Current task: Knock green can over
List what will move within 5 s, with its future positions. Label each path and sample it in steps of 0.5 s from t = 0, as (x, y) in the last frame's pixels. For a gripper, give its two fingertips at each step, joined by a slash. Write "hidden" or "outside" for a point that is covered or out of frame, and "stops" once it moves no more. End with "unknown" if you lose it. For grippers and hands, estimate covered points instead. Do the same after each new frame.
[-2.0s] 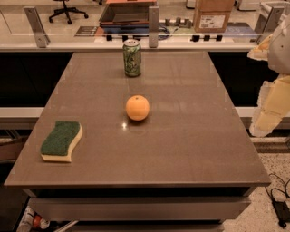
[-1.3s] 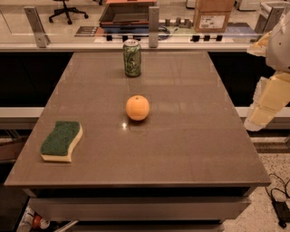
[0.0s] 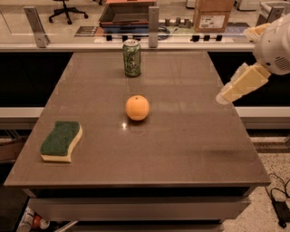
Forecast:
robot gripper with yellow fingers: (220, 100)/(245, 33) (201, 89)/(227, 28) (184, 81)/(208, 26) (173, 78)/(197, 31) (167, 76)/(192, 34) (162, 70)/(189, 34) (156, 65)/(186, 34) (150, 65)/(181, 37) (144, 66)/(175, 40) (138, 64)/(168, 40) (131, 60)/(161, 37)

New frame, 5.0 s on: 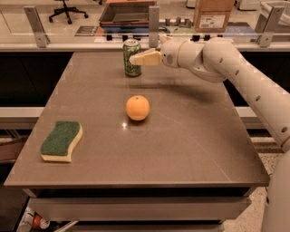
green soda can: (132, 58) (132, 58) (132, 58) (132, 58) (132, 58) (132, 57) (131, 57) (132, 57) (136, 55) (145, 54) (153, 55)
robot gripper with yellow fingers: (131, 60)/(161, 37) (126, 61)/(155, 38) (124, 66)/(152, 44) (123, 68)/(152, 47) (122, 65)/(147, 47) (125, 60)/(139, 50) (125, 59)/(138, 50) (126, 59)/(139, 50) (130, 57)/(142, 48) (138, 56)/(150, 47) (146, 57)/(159, 48)

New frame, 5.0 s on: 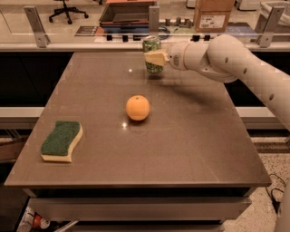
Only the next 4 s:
green soda can: (153, 55) (157, 53) (158, 52) (156, 52) (151, 56) (147, 60) (142, 63) stops
robot gripper with yellow fingers: (146, 57)/(159, 48) (150, 56)/(161, 47) (150, 55)/(160, 46) (147, 55)/(158, 46) (143, 60)/(153, 51) (139, 65)/(149, 56) (135, 69)/(144, 61) stops

